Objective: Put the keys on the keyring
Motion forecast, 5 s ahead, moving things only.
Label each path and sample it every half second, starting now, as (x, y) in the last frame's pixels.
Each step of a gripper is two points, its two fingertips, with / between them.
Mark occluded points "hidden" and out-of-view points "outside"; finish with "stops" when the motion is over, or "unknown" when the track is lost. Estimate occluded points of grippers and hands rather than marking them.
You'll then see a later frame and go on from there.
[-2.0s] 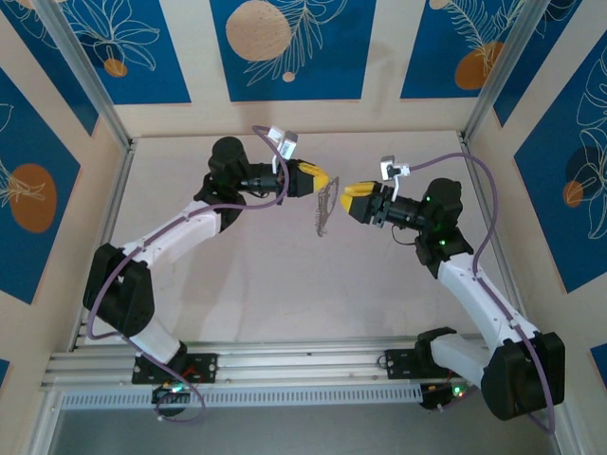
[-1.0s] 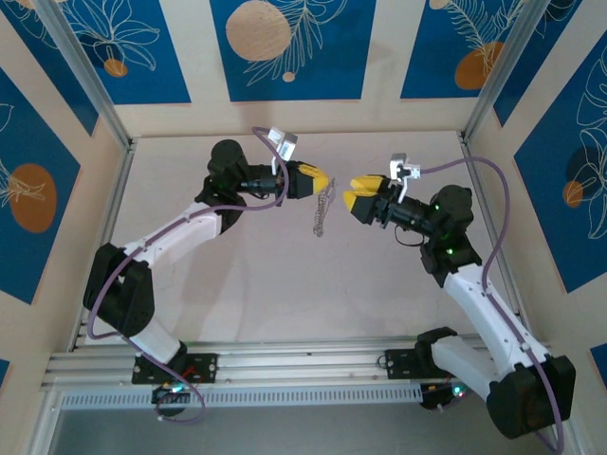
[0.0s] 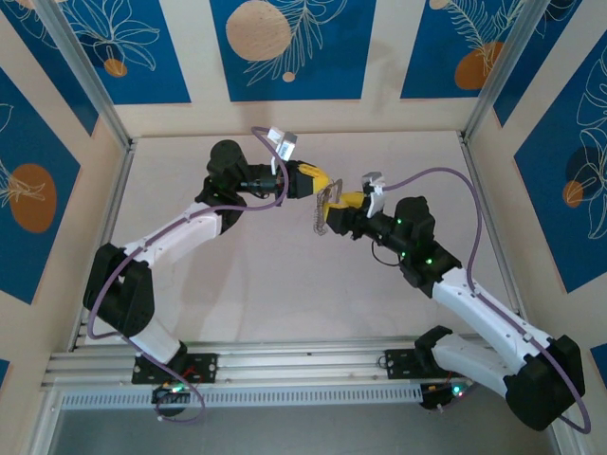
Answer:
metal keyring holder with rings: (326, 205) (322, 208) (319, 204) (325, 207) (325, 206) (325, 206) (325, 206) (325, 205) (325, 204) (320, 203) (309, 197)
robot's left gripper: (328, 181)/(328, 181) (328, 181)/(328, 181) (328, 181)/(328, 181) (329, 181)/(329, 181) (329, 182)/(329, 182) (329, 182)/(329, 182) (329, 182)/(329, 182) (328, 179)/(328, 179) (328, 179)/(328, 179) (326, 177)/(326, 177) (323, 169)/(323, 170)
robot's right gripper: (325, 205)/(340, 196) (326, 194)/(342, 185) (323, 194)/(336, 185) (329, 193)/(331, 192) (327, 200)/(328, 199) (334, 216)/(342, 206) (353, 197)/(360, 190) (344, 188)/(348, 182) (334, 188)/(336, 185) (332, 187)/(333, 187) (323, 186)/(323, 186)

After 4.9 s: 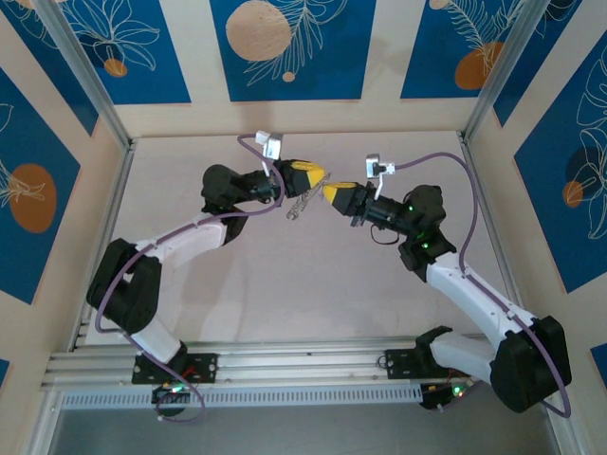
metal keyring holder with rings: (307, 197) (314, 196) (320, 194) (323, 193) (324, 191) (329, 188) (338, 193) (335, 195) (329, 189) (323, 195) (325, 202)
small purple key: (322, 193) (325, 185) (329, 177) (331, 173) (333, 172) (336, 174) (338, 180) (335, 182) (331, 181) (328, 185) (327, 191)
robot's left gripper: (323, 172)/(323, 172) (321, 159)/(321, 159) (324, 160)/(324, 160) (326, 162)/(326, 162) (327, 163)/(327, 163) (309, 150)/(325, 168) (276, 151)/(306, 165) (246, 146)/(282, 160) (254, 148)/(287, 164) (276, 150)/(298, 168) (302, 156)/(311, 171)
robot's right gripper: (324, 188)/(324, 188) (344, 181)/(347, 179) (341, 164)/(346, 162) (330, 166)/(332, 164) (331, 166)/(331, 166) (341, 163)/(341, 163) (344, 166)/(345, 166) (343, 168)/(343, 167) (336, 166)/(337, 166) (331, 170)/(331, 170) (329, 177)/(329, 177)

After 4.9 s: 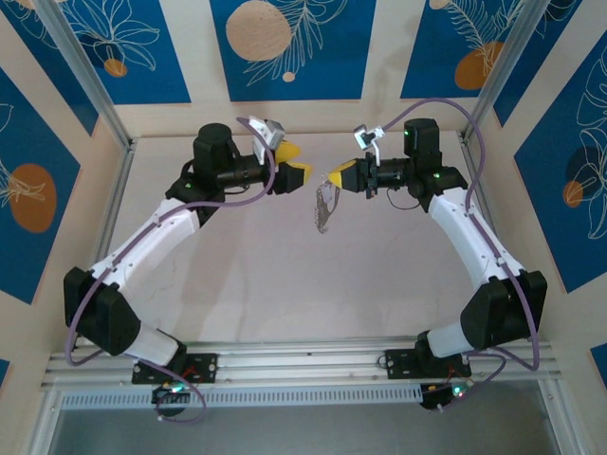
metal keyring holder with rings: (325, 202) (322, 200) (315, 200) (311, 201) (307, 202) (308, 201) (308, 200) (304, 192) (300, 183) (303, 182) (305, 182)
small purple key: (327, 191) (326, 191) (320, 191) (315, 190) (312, 189) (312, 189) (311, 190) (306, 180) (305, 165) (309, 163) (310, 164)
robot's left gripper: (299, 152)/(310, 168) (308, 162)/(310, 171) (310, 164)/(310, 171) (310, 167)/(310, 172) (310, 171)/(310, 172) (309, 174)/(309, 177) (309, 175)/(309, 175) (302, 168)/(302, 168) (297, 152)/(297, 152) (301, 153)/(301, 153) (303, 155)/(303, 155)
robot's right gripper: (329, 177)/(329, 176) (329, 177)/(329, 177) (322, 177)/(322, 177) (318, 173)/(318, 173) (314, 174)/(314, 173) (313, 174)/(313, 174) (312, 174)/(312, 173) (314, 163)/(316, 157) (320, 171)/(325, 168) (317, 161)/(323, 157) (315, 162)/(320, 158)

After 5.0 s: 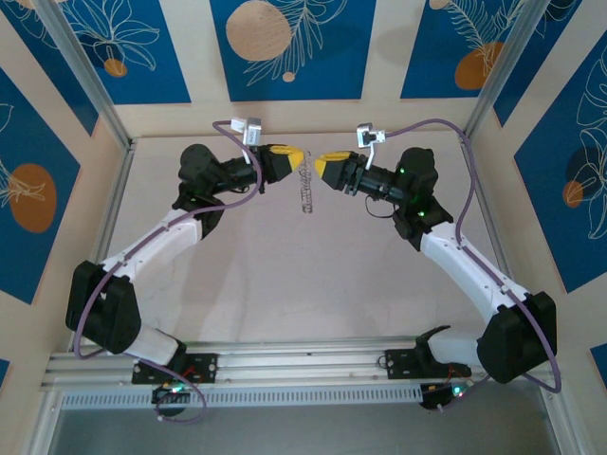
metal keyring holder with rings: (305, 182) (306, 185) (307, 184) (302, 182) (299, 184) (306, 183) (308, 181) (311, 179) (313, 186) stops
small purple key: (310, 164) (311, 166) (312, 167) (309, 171) (306, 173) (311, 166) (313, 161) (315, 155) (317, 163) (320, 179) (319, 181)
robot's left gripper: (303, 155)/(303, 155) (304, 156)/(304, 156) (305, 156)/(305, 156) (305, 156)/(305, 156) (305, 156)/(305, 156) (307, 154)/(307, 154) (309, 152)/(309, 152) (309, 151)/(309, 152) (302, 151)/(306, 164) (300, 151)/(304, 168) (305, 156)/(307, 170)
robot's right gripper: (315, 162)/(320, 158) (323, 157)/(329, 152) (314, 162)/(317, 159) (313, 162)/(313, 162) (305, 168)/(305, 168) (332, 158)/(335, 156) (314, 153)/(318, 149) (314, 151)/(314, 151) (315, 146)/(315, 146) (318, 165)/(318, 165) (319, 167)/(319, 166)

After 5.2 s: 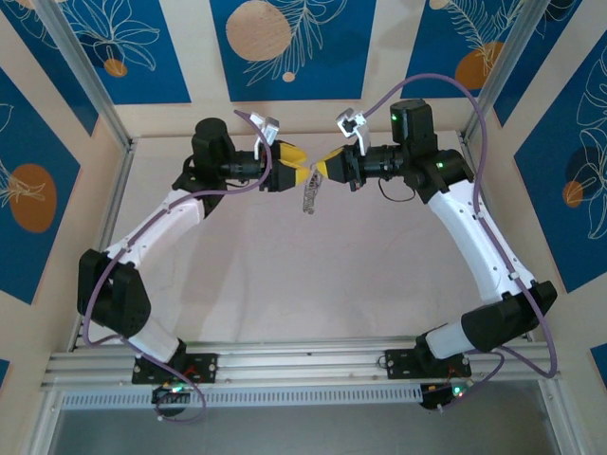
robot's left gripper: (306, 157)/(308, 171) (309, 155)/(309, 168) (312, 158)/(311, 168) (316, 161)/(315, 167) (317, 165)/(317, 165) (316, 166)/(316, 166) (316, 169)/(316, 169) (317, 159)/(317, 159) stops
robot's right gripper: (318, 165)/(318, 165) (317, 168)/(317, 168) (318, 166)/(318, 165) (318, 166)/(318, 166) (319, 165)/(320, 164) (319, 165)/(319, 164) (317, 163)/(321, 159) (345, 173)/(353, 168) (322, 190)/(336, 183) (323, 187)/(338, 180) (334, 180)/(349, 173)

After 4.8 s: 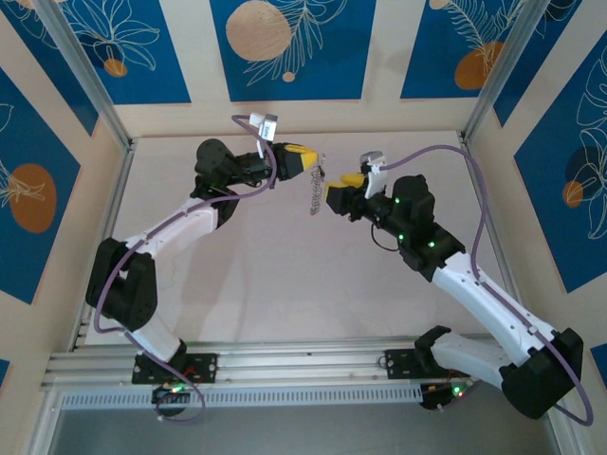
metal keyring holder with rings: (318, 184) (317, 184) (317, 183) (317, 181) (318, 184) (322, 187) (324, 187) stops
small purple key: (322, 172) (321, 172) (321, 171) (322, 168) (324, 166) (327, 163) (333, 161) (339, 161) (342, 160) (339, 160) (338, 167)
robot's left gripper: (316, 156)/(316, 156) (316, 156)/(316, 156) (316, 156)/(316, 156) (317, 156)/(317, 156) (318, 157)/(318, 157) (320, 158)/(320, 158) (320, 159)/(320, 159) (322, 160)/(322, 160) (323, 161)/(323, 161) (319, 165)/(320, 173) (301, 164)/(305, 172)
robot's right gripper: (327, 184)/(342, 177) (329, 181)/(343, 174) (322, 183)/(337, 176) (317, 178)/(332, 170) (325, 171)/(333, 168) (326, 169)/(327, 169) (329, 168)/(330, 168) (335, 168)/(335, 167) (339, 167)/(339, 167) (339, 166)/(339, 166) (331, 174)/(332, 174)

